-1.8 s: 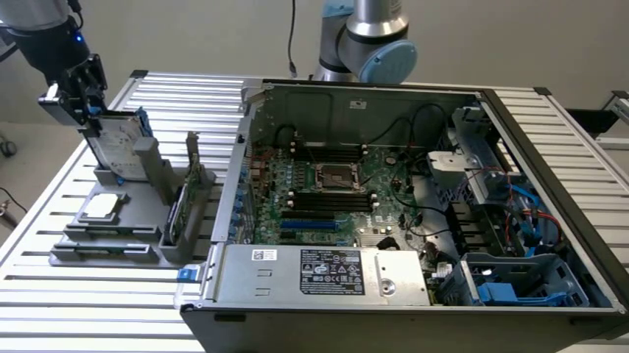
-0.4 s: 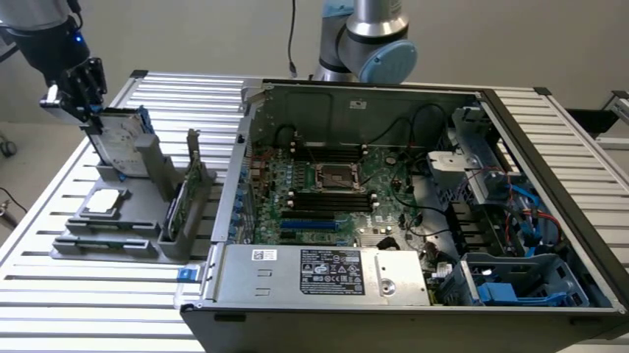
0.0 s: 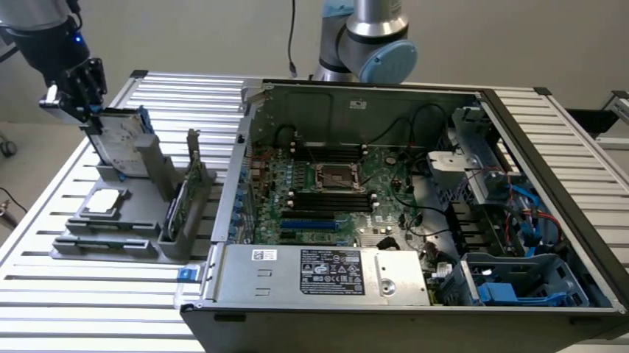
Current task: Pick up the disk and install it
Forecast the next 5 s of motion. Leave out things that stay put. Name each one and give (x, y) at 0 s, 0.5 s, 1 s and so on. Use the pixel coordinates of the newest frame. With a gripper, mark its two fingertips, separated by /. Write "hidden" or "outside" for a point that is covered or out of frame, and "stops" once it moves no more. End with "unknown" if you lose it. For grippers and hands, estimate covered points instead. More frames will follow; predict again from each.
hard disk in blue caddy: (125, 145) (124, 146) (124, 146) (124, 146) (124, 146) (123, 145) (121, 141) (118, 135) (116, 128) (113, 122) (107, 111)
gripper: (102, 123)/(96, 132) (101, 123)/(95, 132) (101, 124)/(95, 133) (101, 124)/(95, 133) (101, 124)/(95, 133) (101, 124)/(95, 133) (99, 121)/(93, 130) (97, 116)/(90, 125) (93, 109)/(86, 118) (87, 98)/(80, 107) (81, 86)/(73, 95)

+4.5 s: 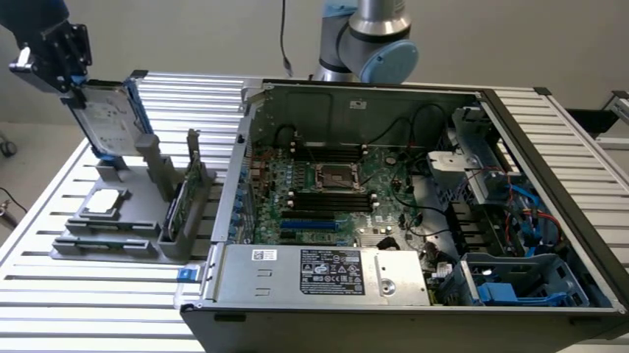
hard disk in blue caddy: (113, 122) (107, 111) (100, 101) (97, 91) (104, 88) (111, 84) (118, 81) (127, 77) (140, 73) (152, 68) (164, 65)
gripper: (87, 98)/(80, 107) (81, 86)/(73, 95) (73, 75)/(64, 84) (66, 66)/(57, 74) (66, 61)/(57, 70) (73, 58)/(65, 66) (84, 53)/(76, 62) (96, 48)/(88, 57) (109, 43)/(101, 52) (121, 39)/(114, 48) (133, 36)/(126, 45)

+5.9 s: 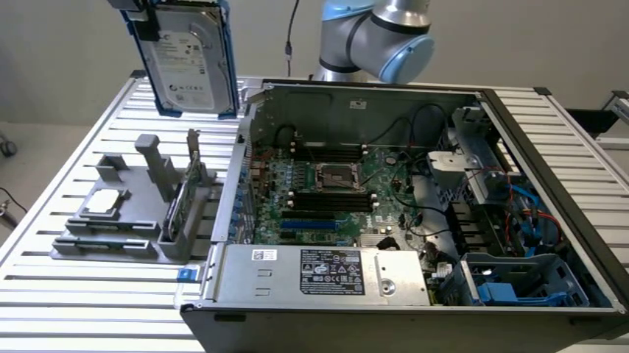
hard disk in blue caddy: (187, 61) (194, 63) (201, 65) (212, 70) (224, 76) (238, 83) (253, 90) (267, 96) (281, 103) (296, 110) (312, 118)
gripper: (156, 29)/(150, 38) (164, 30)/(157, 40) (170, 34)/(164, 43) (180, 38)/(174, 48) (192, 44)/(186, 55) (205, 51)/(200, 62) (220, 58)/(216, 69) (234, 64)/(230, 76) (247, 70)/(244, 83) (262, 77)/(259, 90) (277, 84)/(276, 98)

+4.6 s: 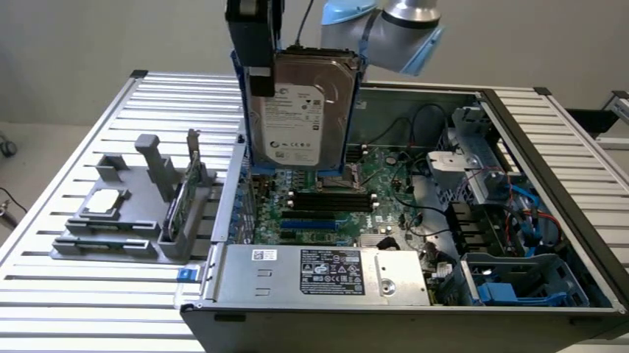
hard disk in blue caddy: (299, 112) (316, 119) (333, 127) (351, 136) (371, 144) (393, 152) (414, 161) (434, 171) (458, 179) (481, 187) (505, 196)
gripper: (265, 78)/(263, 92) (281, 85)/(279, 99) (297, 92)/(297, 107) (315, 99)/(315, 115) (333, 107)/(334, 124) (352, 116)/(355, 133) (373, 124)/(377, 143) (395, 133)/(400, 153) (418, 143)/(425, 164) (444, 153)/(452, 175) (473, 161)/(484, 184)

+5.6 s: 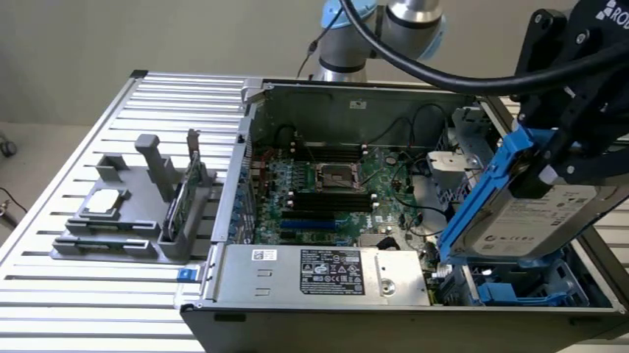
hard disk in blue caddy: (533, 206) (554, 209) (569, 214) (580, 220) (574, 216) (572, 217) (570, 219) stops
gripper: (511, 165)/(524, 188) (539, 167)/(554, 190) (563, 172)/(579, 196) (570, 179)/(587, 203) (562, 178)/(578, 200) (558, 179)/(574, 201) (556, 183)/(572, 204) stops

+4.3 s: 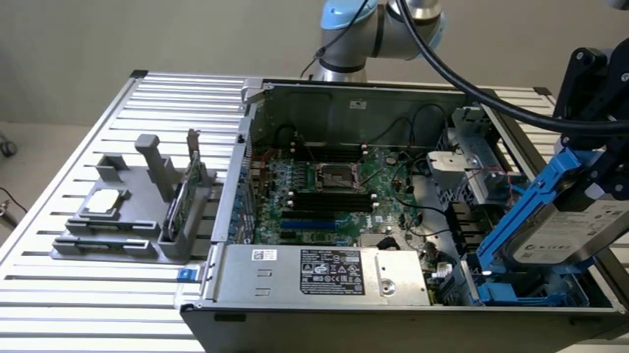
hard disk in blue caddy: (566, 218) (565, 220) (564, 222) (563, 224) (560, 226) (558, 228) (556, 230) (554, 231) stops
gripper: (555, 181)/(570, 203) (553, 182)/(568, 203) (554, 187)/(570, 209) (552, 188)/(568, 211) (548, 190)/(564, 213) (545, 191)/(560, 213) (545, 192)/(560, 214) stops

